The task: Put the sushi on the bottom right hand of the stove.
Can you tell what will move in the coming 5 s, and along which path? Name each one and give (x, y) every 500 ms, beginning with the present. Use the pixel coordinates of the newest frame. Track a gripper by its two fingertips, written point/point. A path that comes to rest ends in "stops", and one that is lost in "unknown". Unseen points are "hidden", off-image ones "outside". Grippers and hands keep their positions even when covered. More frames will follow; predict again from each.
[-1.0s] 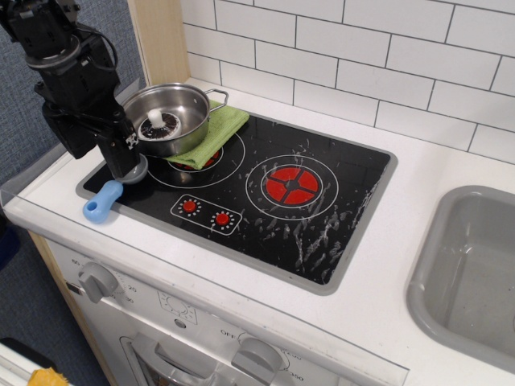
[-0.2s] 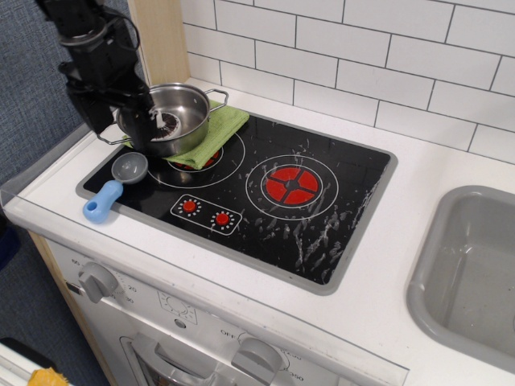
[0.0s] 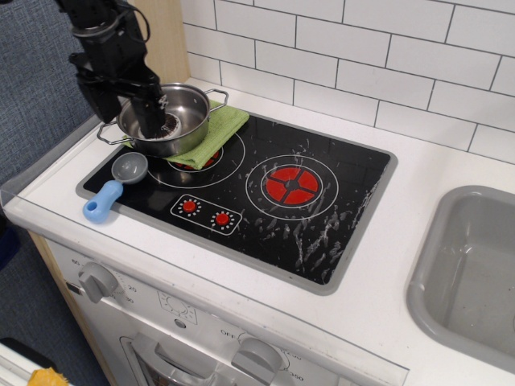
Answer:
white toy mushroom with dark gills: (159, 127) (159, 127) (158, 129) (179, 124) (225, 153) (271, 224) (264, 235) (263, 235) stops
black robot gripper: (108, 122)/(152, 137) (128, 121)/(167, 133) (140, 126)/(163, 132) (168, 122)/(181, 125) (214, 149)/(225, 154) (260, 217)/(271, 225) (257, 223)/(268, 232) (251, 216)/(276, 243) (248, 220)/(296, 261) (249, 223)/(293, 263) (249, 223)/(292, 262)

